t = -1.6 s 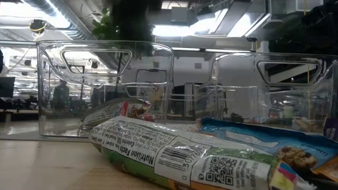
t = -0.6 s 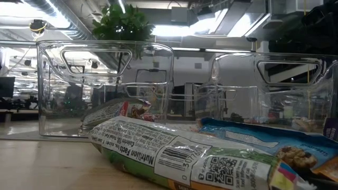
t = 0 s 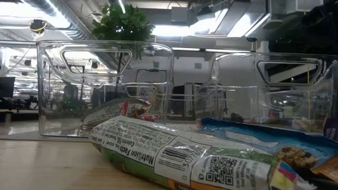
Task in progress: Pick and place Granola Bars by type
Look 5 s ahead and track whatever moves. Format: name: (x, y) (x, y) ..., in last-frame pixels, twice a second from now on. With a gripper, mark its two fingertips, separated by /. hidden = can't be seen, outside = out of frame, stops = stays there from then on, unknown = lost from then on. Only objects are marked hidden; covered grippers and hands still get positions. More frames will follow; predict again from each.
green and white granola bar: (200, 157) (200, 157) (200, 157) (200, 157) (200, 157) (200, 157) (202, 158) (208, 159) (240, 132) (230, 6) hidden
robot's left gripper: outside outside (138, 41)/(95, 22) (162, 87)/(107, 81) (148, 85)/(85, 79) (141, 85)/(79, 91) (153, 120)/(95, 138) (166, 137)/(119, 155) (162, 121)/(151, 125) outside outside

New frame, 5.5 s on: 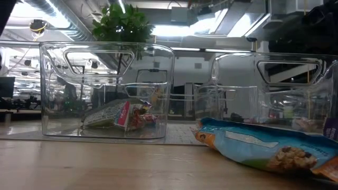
green and white granola bar: hidden hidden hidden hidden (174, 44) (176, 65) (178, 85) (178, 99) (178, 107) (177, 114) (177, 117)
robot's left gripper: outside outside (169, 13)/(169, 13) (160, 30)/(161, 30) (169, 42)/(169, 42) (176, 60)/(176, 61) (179, 84)/(179, 84) (178, 99)/(178, 100) (179, 100)/(179, 101) (181, 96)/(181, 98) (205, 67)/(206, 67)

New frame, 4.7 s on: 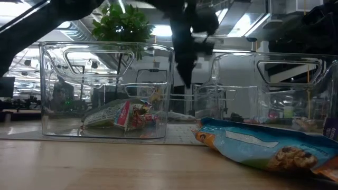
robot's left gripper: (187, 87)/(188, 89) (212, 55)/(214, 54) (226, 28)/(227, 27) outside outside outside outside (275, 23)/(252, 17) (289, 94)/(264, 103) (285, 133)/(262, 147) (277, 140)/(269, 145)

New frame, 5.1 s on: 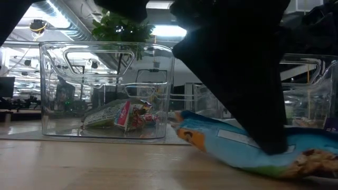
blue granola bar: (263, 148) (259, 92) hidden hidden hidden hidden hidden (186, 14) (177, 26) (182, 46) (186, 76)
robot's left gripper: (276, 141)/(271, 144) (278, 92)/(278, 92) outside outside outside outside outside (195, 5)/(195, 5) (179, 24)/(179, 24) (184, 43)/(185, 43) (193, 72)/(194, 72)

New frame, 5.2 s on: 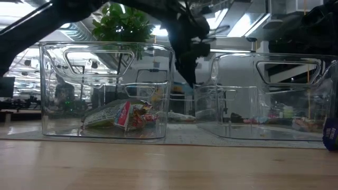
blue granola bar: (187, 89) (189, 100) (192, 116) stops
robot's left gripper: (195, 85)/(195, 85) (193, 100)/(193, 100) (191, 100)/(192, 101) (200, 79)/(203, 78) outside outside outside outside (88, 30)/(87, 29) (87, 41)/(86, 40) (87, 41)/(86, 40)
robot's right gripper: (286, 34)/(271, 46) (286, 34)/(271, 46) (286, 34)/(271, 46) (286, 34)/(271, 46) (286, 34)/(271, 46) (286, 34)/(271, 46) (286, 34)/(271, 46) (286, 34)/(271, 46) (282, 37)/(269, 47) (283, 22)/(269, 38) outside/(276, 1)

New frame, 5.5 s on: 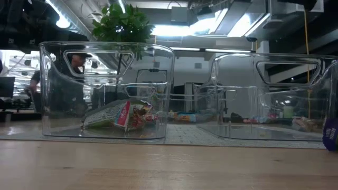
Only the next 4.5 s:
robot's right gripper: outside outside outside (249, 22)/(251, 25) (253, 54)/(257, 52) (248, 77)/(253, 73) (275, 85)/(286, 85) (294, 103)/(311, 103) (299, 119)/(316, 120) (309, 126)/(317, 126)

